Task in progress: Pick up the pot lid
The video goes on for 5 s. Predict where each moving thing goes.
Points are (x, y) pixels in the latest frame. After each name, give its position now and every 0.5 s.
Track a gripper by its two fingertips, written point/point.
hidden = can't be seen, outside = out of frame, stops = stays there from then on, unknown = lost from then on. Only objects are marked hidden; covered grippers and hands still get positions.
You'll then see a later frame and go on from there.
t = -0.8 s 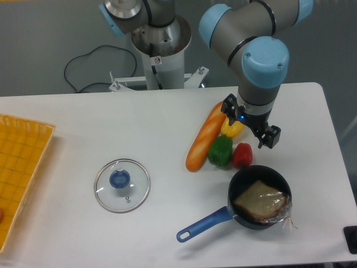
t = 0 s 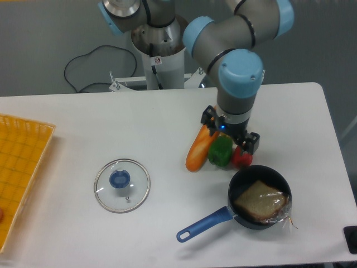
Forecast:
gripper: (241, 153)/(214, 135) (220, 156)/(190, 143) (199, 152)/(168, 142) (179, 155)/(148, 148) (165, 165)/(134, 159) (152, 168)/(122, 163) (143, 173)/(114, 167) (138, 173)/(109, 167) (135, 174)/(107, 169) (135, 177)/(107, 171) (135, 179)/(107, 173)

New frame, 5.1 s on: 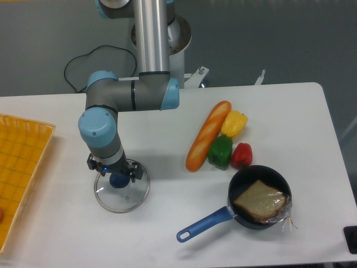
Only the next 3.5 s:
glass pot lid with blue knob: (122, 186) (122, 186) (122, 186) (121, 186) (120, 185) (120, 183) (120, 178) (130, 169)
gripper: (134, 179)/(106, 174) (133, 181)/(106, 175) (131, 182)/(106, 177) (130, 182)/(107, 178) (130, 182)/(111, 178) (128, 181)/(112, 178) (128, 175)/(112, 172) (134, 168)/(118, 165)

